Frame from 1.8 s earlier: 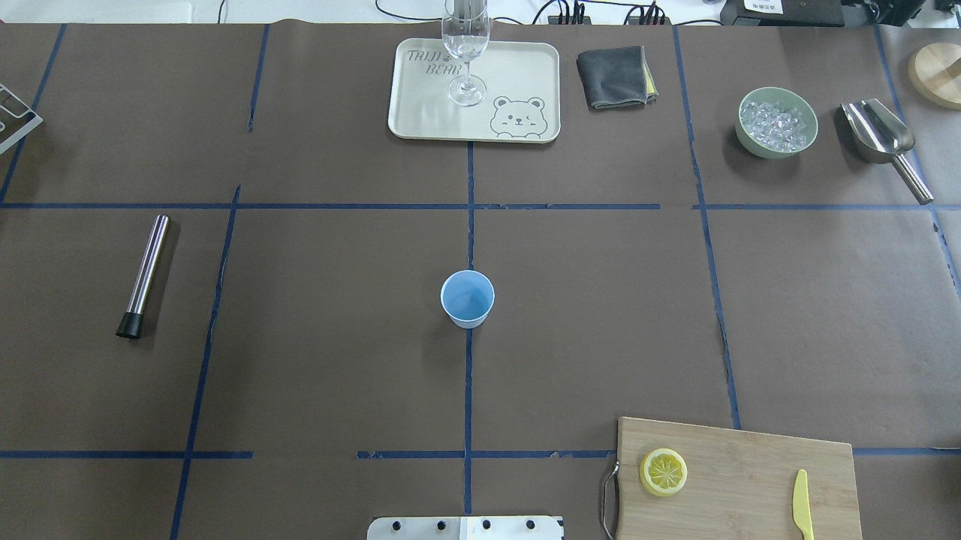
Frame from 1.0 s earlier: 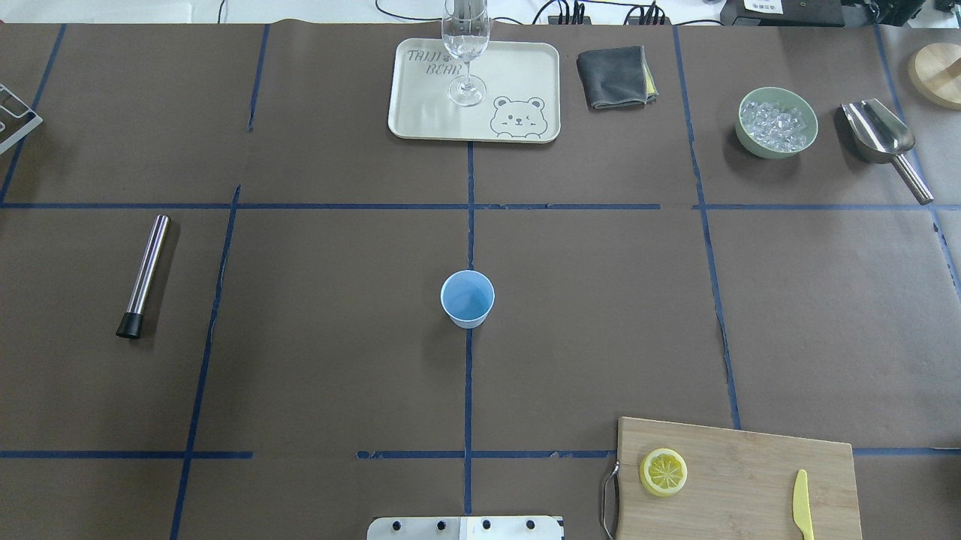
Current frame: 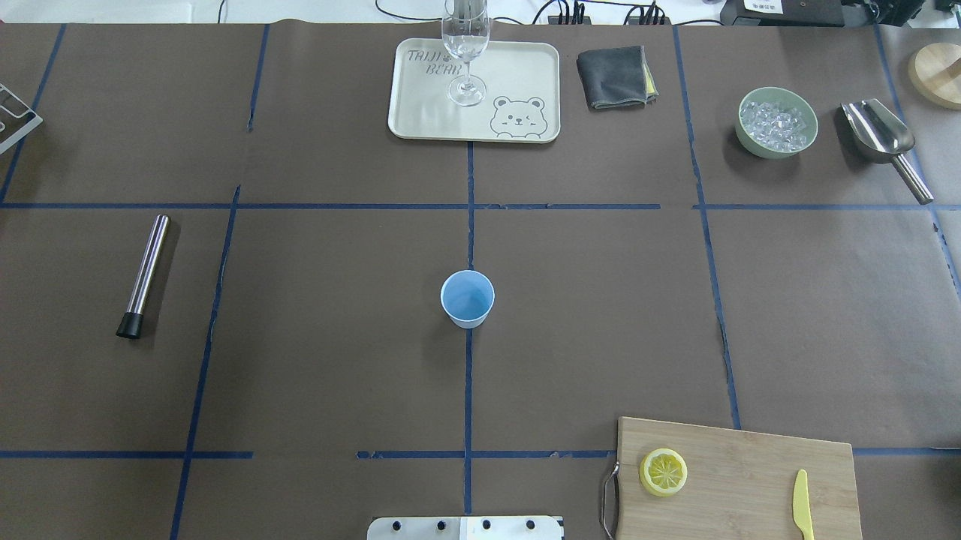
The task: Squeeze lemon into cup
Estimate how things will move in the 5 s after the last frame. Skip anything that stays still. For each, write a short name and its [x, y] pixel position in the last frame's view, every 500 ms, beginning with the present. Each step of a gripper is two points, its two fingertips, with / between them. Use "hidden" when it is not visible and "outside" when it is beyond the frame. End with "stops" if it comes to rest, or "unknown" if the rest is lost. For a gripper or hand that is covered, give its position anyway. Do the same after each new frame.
robot's right gripper: outside [890, 239]/[946, 222] [746, 324]/[805, 313] [664, 391]/[728, 385] [617, 427]/[681, 423] [642, 437]/[704, 434] [644, 450]/[704, 449] [639, 464]/[697, 462] [639, 477]/[694, 472] [637, 477]/[683, 473] [638, 472]/[678, 470]

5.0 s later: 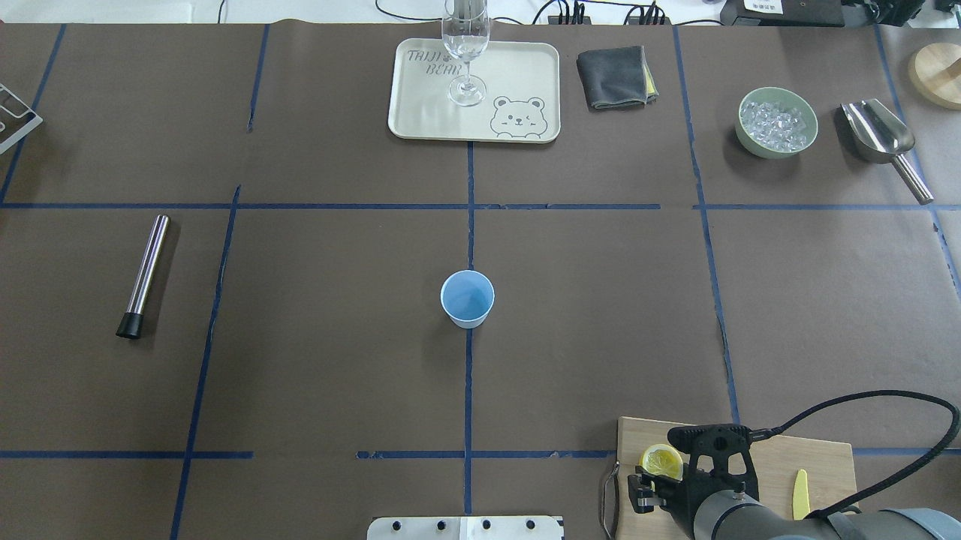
lemon slice: [662, 463] [648, 429] [634, 394] hidden hidden hidden hidden hidden [465, 306] stops
lemon slice: [661, 467] [613, 446] [566, 426] [528, 426] [493, 434] [475, 438] stops
robot's right gripper: [638, 473]/[678, 470] [635, 458]/[676, 456] [629, 413]/[653, 415] [583, 338]/[590, 339] [561, 305]/[568, 306] [516, 284]/[523, 284] [467, 275]/[472, 275] [456, 283]/[474, 285] [434, 284]/[497, 288] [498, 252]/[564, 247] [654, 182]/[715, 165]

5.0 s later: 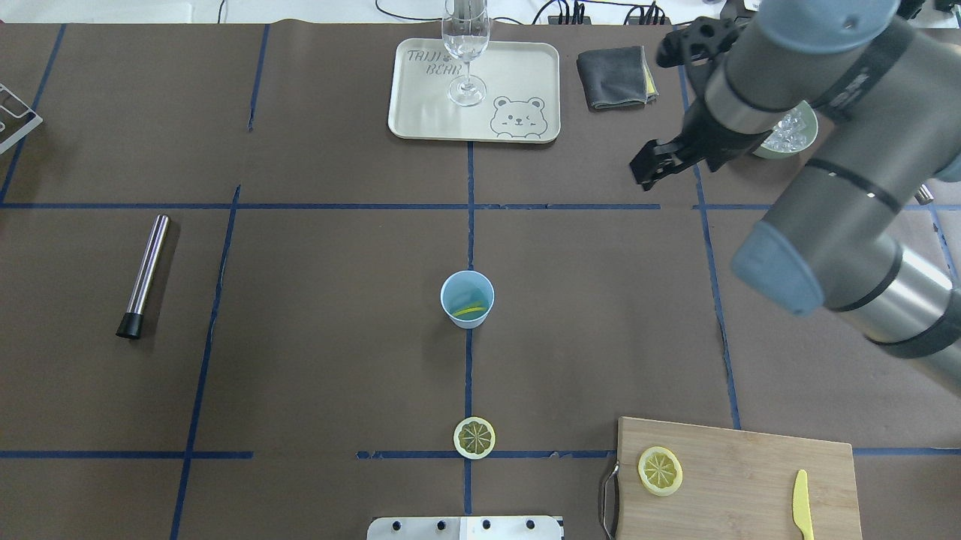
steel muddler with black tip: [144, 278] [144, 278] [144, 278] [144, 278] [144, 278] [144, 278] [145, 275] [147, 271] [148, 268] [181, 231] [225, 184]
robot's left gripper: outside outside outside [31, 176]/[84, 186] [90, 207]/[132, 213] [134, 226]/[173, 233] [140, 235]/[177, 242] [143, 238]/[175, 243] [159, 233]/[174, 236] [191, 202]/[206, 208] [248, 138]/[261, 148]
robot's right gripper: [644, 185]/[705, 169] [852, 180]/[912, 160] outside outside outside outside outside outside outside outside outside

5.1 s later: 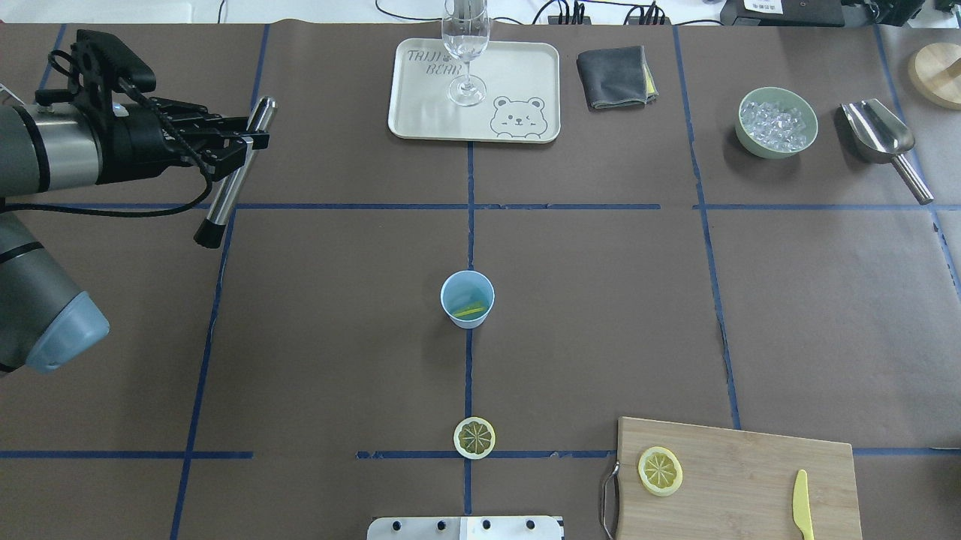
steel muddler with black tip: [236, 172] [357, 181] [436, 205] [471, 236] [483, 252] [482, 259] [482, 258] [477, 206] [451, 165] [384, 166] [285, 206]
robot's left gripper: [257, 125]/[270, 136] [359, 117]/[369, 131] [451, 164]/[461, 180] [493, 204]/[504, 221] [494, 212]/[506, 228] [492, 230]/[504, 245] [495, 225]/[507, 240] [490, 171]/[503, 186] [472, 113]/[487, 127] [399, 113]/[414, 126] [290, 146]/[306, 155]

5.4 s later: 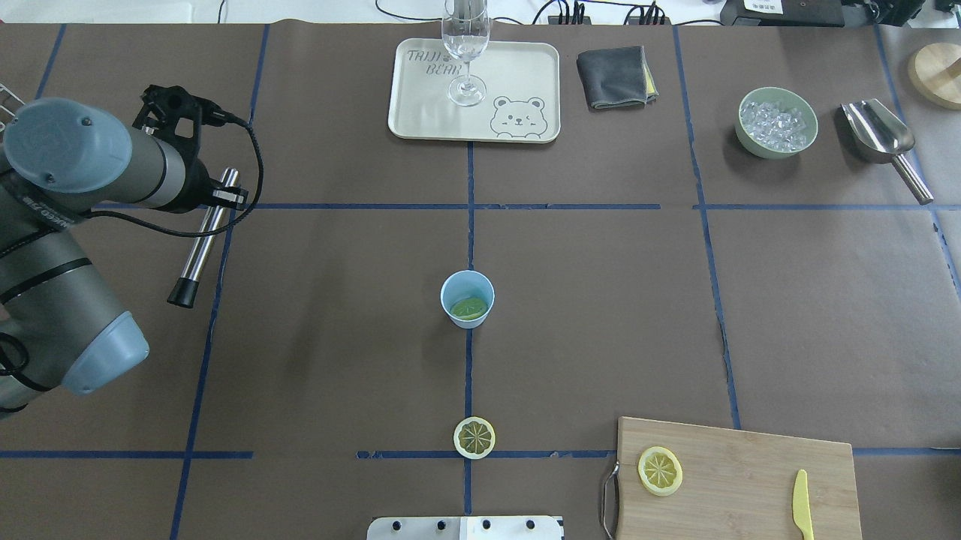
steel muddler with black tip: [206, 239] [190, 256] [175, 274] [167, 283] stops
robot's left gripper: [220, 193]/[238, 199] [178, 228]/[196, 231] [167, 241]/[184, 243] [162, 241]/[190, 245] [106, 193]/[164, 207] outside outside outside outside outside outside

